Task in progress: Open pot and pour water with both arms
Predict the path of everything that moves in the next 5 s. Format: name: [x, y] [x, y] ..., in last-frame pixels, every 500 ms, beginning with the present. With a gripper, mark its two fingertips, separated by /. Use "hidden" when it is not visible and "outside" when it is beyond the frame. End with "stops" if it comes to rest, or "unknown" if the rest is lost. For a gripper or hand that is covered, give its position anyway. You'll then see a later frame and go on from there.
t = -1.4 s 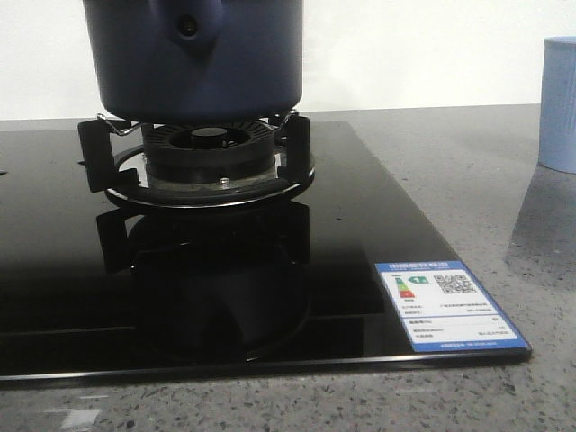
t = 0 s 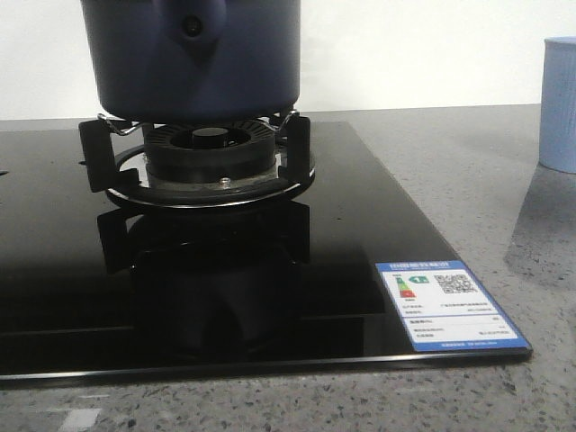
light blue ribbed cup: [567, 106] [568, 105] [556, 100] [570, 95] [574, 94] [572, 95] [551, 80] [481, 11] [421, 0] hidden hidden
right black gripper: outside [554, 114]/[574, 108] [521, 114]/[574, 105] [533, 106]/[574, 100] [536, 101]/[574, 97] [532, 94]/[574, 91] [513, 78]/[574, 72] [432, 4]/[508, 0] outside outside outside

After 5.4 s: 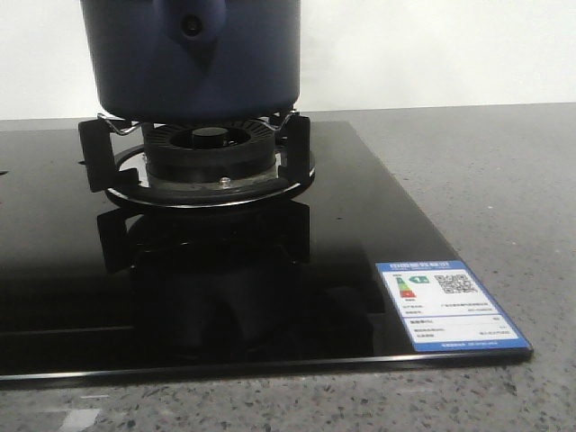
light blue ribbed cup: hidden hidden hidden hidden hidden hidden hidden [549, 82] [549, 92] [552, 95] [553, 95]
right black gripper: outside outside outside outside outside outside outside [517, 83]/[574, 77] [513, 92]/[574, 86] [531, 85]/[574, 80] [551, 90]/[574, 86]

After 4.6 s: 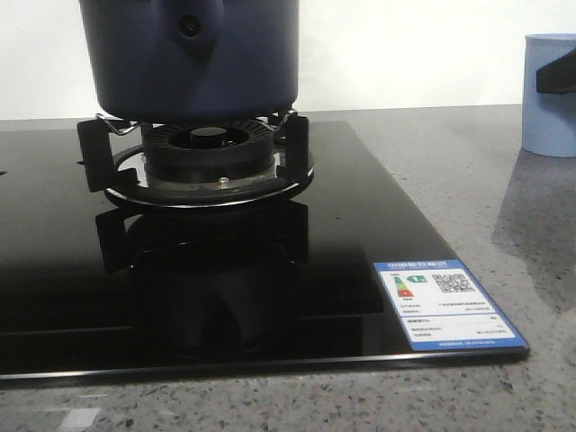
right black gripper: [537, 82]/[574, 78] [554, 92]/[574, 88] outside outside outside outside outside outside outside outside outside

